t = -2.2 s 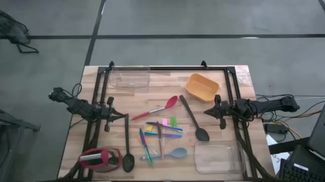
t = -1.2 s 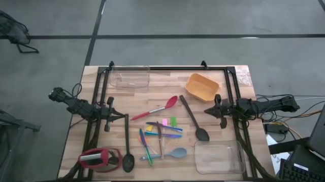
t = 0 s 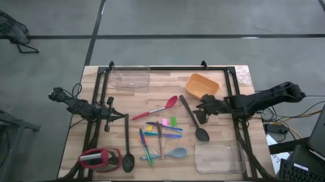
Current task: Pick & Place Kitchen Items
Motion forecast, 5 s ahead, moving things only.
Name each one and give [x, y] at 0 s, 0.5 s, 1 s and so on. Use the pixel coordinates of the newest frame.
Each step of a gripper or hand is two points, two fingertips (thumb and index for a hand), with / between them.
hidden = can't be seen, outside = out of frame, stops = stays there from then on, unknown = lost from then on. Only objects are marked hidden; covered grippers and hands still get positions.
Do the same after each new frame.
black solid serving spoon: [195, 120] [195, 120] [195, 120] [196, 120] [198, 120] [200, 118] [201, 120] [203, 125] [205, 131] [207, 138] [209, 145]
hand on the right: outside outside outside outside [37, 93]/[41, 97] [58, 73]/[62, 78] outside outside outside outside outside
robot's right gripper: [192, 112]/[195, 107] [190, 115]/[194, 111] [189, 118]/[194, 114] [190, 119]/[193, 115] [190, 117]/[192, 116] [193, 116]/[194, 114] [194, 112]/[195, 111] [196, 112]/[197, 111] [195, 126]/[196, 124] [202, 139]/[204, 136] [207, 149]/[208, 147]

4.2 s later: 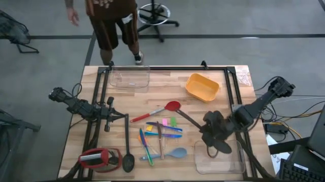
black solid serving spoon: [206, 133] [208, 141] [210, 149] [213, 150] stops
hand on the left: [78, 20]/[78, 26] [78, 23]/[75, 29] [78, 26]/[73, 31] [45, 16]/[37, 20] [14, 20]/[8, 29] [7, 67]/[1, 74] [7, 115]/[1, 114] outside outside outside outside
hand on the right: outside outside outside [56, 71]/[60, 75] [32, 53]/[36, 59] [36, 43]/[40, 49] [63, 44]/[67, 50] outside outside outside outside
robot's right gripper: [200, 132]/[201, 129] [205, 144]/[206, 142] [208, 151]/[209, 149] [210, 153]/[212, 150] [213, 155]/[215, 150] [211, 151]/[214, 146] [197, 142]/[199, 135] [180, 147]/[180, 140] [170, 154]/[169, 146] [168, 156]/[167, 149] [166, 160]/[165, 153]

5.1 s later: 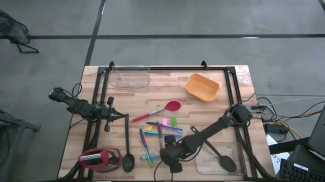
light blue spoon: [166, 155] [167, 154] [167, 154] [169, 149] [170, 146] stops
copper knife: [160, 140] [161, 140] [161, 140] [164, 137] [164, 135] [164, 134] stops
iridescent green-handled knife: [146, 147] [146, 146] [146, 146] [146, 142] [146, 139] stops
robot's right gripper: [166, 160]/[165, 153] [167, 158]/[166, 153] [168, 154]/[168, 153] [171, 149]/[171, 147] [171, 146]/[171, 144] [172, 146]/[172, 144] [172, 146]/[172, 144] [173, 149]/[172, 144] [162, 144]/[163, 138] [163, 138]/[167, 133] [163, 138]/[167, 132]

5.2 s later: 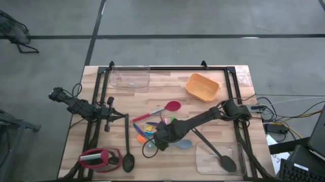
copper knife: [165, 132] [163, 131] [163, 131] [163, 131] [163, 130] [164, 129] [165, 129] [167, 120] [176, 101] [193, 84] [199, 81]
robot's right gripper: [163, 138]/[167, 132] [164, 136]/[165, 134] [164, 135]/[164, 134] [163, 137]/[166, 134] [164, 137]/[166, 134] [164, 136]/[165, 135] [164, 139]/[165, 138] [167, 133]/[168, 132] [180, 102]/[181, 101] [196, 89]/[198, 88] [201, 85]/[202, 85]

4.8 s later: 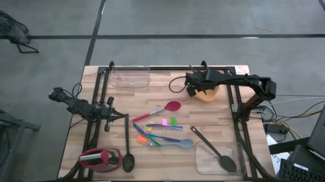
copper knife: [198, 80] [200, 82] [201, 86] stops
iridescent purple-blue knife: [164, 126] [164, 126] [164, 126] [164, 126] [164, 126] [164, 126] [164, 126] [164, 127] [164, 126] [163, 123] [171, 106]
robot's right gripper: [199, 85]/[201, 84] [201, 87]/[203, 86] [202, 88]/[203, 88] [181, 94]/[183, 92] [166, 124]/[167, 118] [167, 130]/[167, 124] [167, 130]/[167, 125] [168, 128]/[168, 126] [168, 128]/[168, 126] [166, 126]/[166, 124] [167, 112]/[167, 111]

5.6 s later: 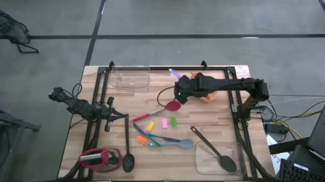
iridescent purple-blue knife: [183, 82] [197, 81] [202, 83] stops
robot's right gripper: [186, 87]/[188, 86] [198, 84]/[199, 83] [203, 86]/[204, 85] [203, 87]/[205, 86] [198, 87]/[201, 85] [181, 93]/[182, 92] [157, 116]/[158, 113] [147, 133]/[149, 127] [146, 137]/[148, 132] [147, 137]/[148, 133] [149, 137]/[150, 133]

